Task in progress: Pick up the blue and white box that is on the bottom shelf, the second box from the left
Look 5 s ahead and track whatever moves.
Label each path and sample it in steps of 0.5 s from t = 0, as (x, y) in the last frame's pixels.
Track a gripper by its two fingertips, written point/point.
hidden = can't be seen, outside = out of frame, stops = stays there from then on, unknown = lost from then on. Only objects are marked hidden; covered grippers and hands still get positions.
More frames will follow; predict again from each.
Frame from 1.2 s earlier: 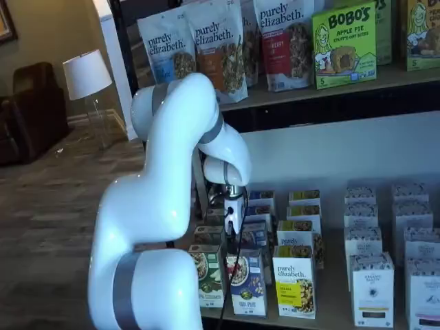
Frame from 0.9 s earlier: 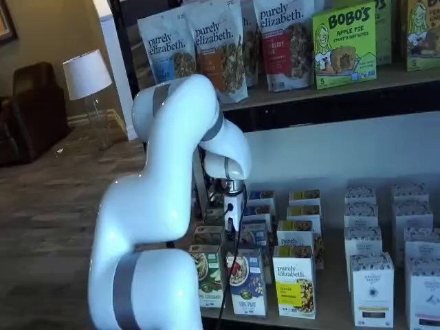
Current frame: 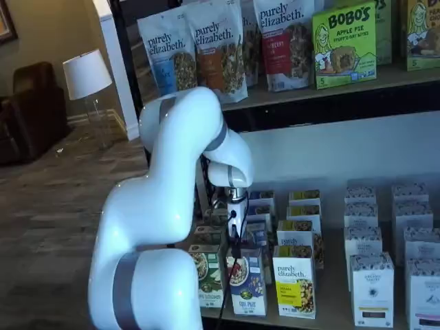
blue and white Flax Plus box: (247, 282) (247, 282) (247, 282) (247, 282) (247, 284) (247, 284) (247, 285) (247, 287) (245, 287) (242, 287) (234, 285)
gripper: (237, 255)/(242, 238) (238, 258)/(243, 241) (240, 260)/(245, 244) (240, 268)/(245, 252) (241, 273)/(246, 256) (241, 273)/(245, 259) (241, 273)/(245, 261) (242, 272)/(245, 263) (241, 272)/(244, 263) (237, 272)/(240, 262) (229, 271)/(232, 261)

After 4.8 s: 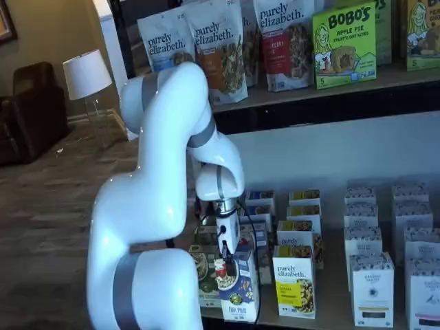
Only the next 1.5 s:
blue and white Flax Plus box: (238, 285) (229, 284) (224, 277) (221, 273)
gripper: (232, 271)/(236, 261) (223, 270)/(227, 259) (216, 264)/(220, 253) (215, 256)/(220, 245)

